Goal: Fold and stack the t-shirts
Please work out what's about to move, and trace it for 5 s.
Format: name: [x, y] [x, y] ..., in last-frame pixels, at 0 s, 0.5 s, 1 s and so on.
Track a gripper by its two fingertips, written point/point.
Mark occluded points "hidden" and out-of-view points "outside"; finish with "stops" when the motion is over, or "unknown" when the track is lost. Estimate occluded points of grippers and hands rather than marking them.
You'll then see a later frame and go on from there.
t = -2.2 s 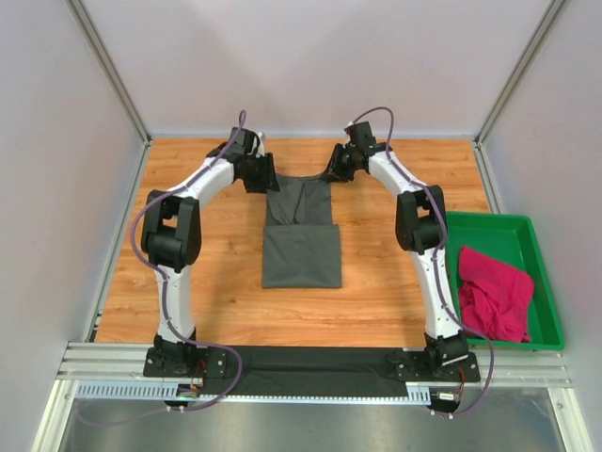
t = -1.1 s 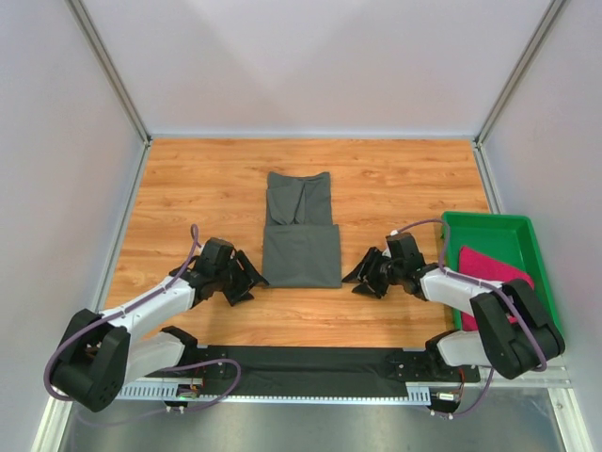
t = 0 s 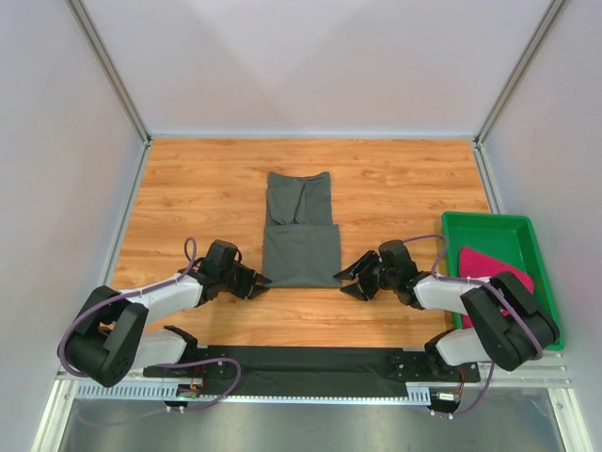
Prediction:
dark grey t-shirt: [301, 233] [301, 233] [295, 254] [297, 280] [295, 270] [292, 250] [298, 228] [300, 221] stops
robot's left gripper: [266, 287]/[269, 281] [266, 284]/[266, 284] [255, 303]/[255, 303] [249, 330]/[249, 330] [244, 295]/[244, 295] [258, 227]/[258, 227] [277, 189]/[277, 189] [259, 176]/[274, 173] [285, 187]/[285, 187] [302, 186]/[302, 186] [294, 186]/[296, 184]
robot's right gripper: [334, 276]/[340, 288] [334, 283]/[334, 283] [337, 301]/[337, 301] [343, 335]/[343, 335] [343, 303]/[343, 303] [338, 252]/[338, 252] [341, 215]/[341, 215] [351, 211]/[360, 216] [330, 202]/[330, 202] [328, 201]/[328, 201] [339, 191]/[339, 191]

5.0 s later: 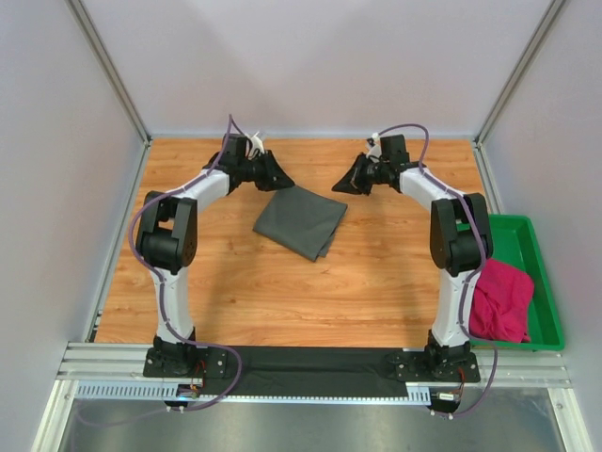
dark grey t-shirt: [300, 221] [300, 221] [298, 218] [297, 218] [297, 218] [297, 218] [348, 212] [410, 188] [441, 167] [444, 164] [445, 163]
robot's left gripper: [291, 185]/[294, 184] [287, 200]/[289, 199] [281, 199]/[286, 196] [279, 213]/[289, 213] [249, 249]/[260, 248] [242, 253]/[253, 252] [248, 269]/[258, 267] [253, 279]/[262, 278] [255, 282]/[265, 282] [256, 283]/[266, 282] [261, 264]/[271, 263]
robot's right gripper: [333, 189]/[333, 189] [313, 217]/[313, 217] [343, 216]/[345, 220] [333, 219]/[346, 230] [326, 209]/[336, 217] [333, 219]/[333, 219] [395, 200]/[395, 200] [438, 167]/[438, 167] [469, 154]/[469, 154] [464, 149]/[480, 148] [432, 122]/[465, 118]

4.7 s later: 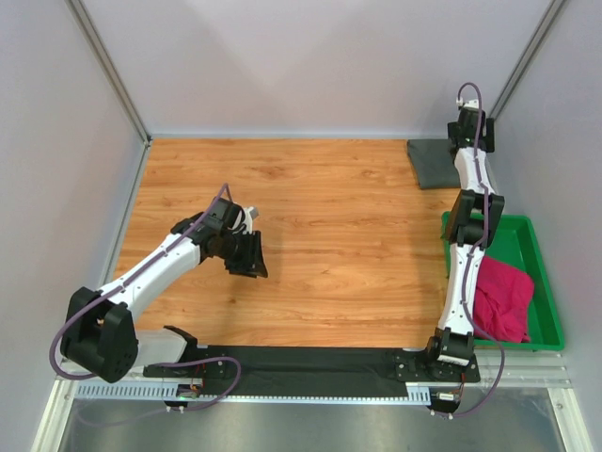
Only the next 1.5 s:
robot's left gripper: [257, 275]/[267, 275] [260, 260]/[270, 258] [256, 295]/[263, 289] [258, 295]/[262, 288]
robot's right gripper: [467, 149]/[492, 147] [366, 138]/[399, 133] [356, 250]/[381, 261] [362, 288]/[383, 303]

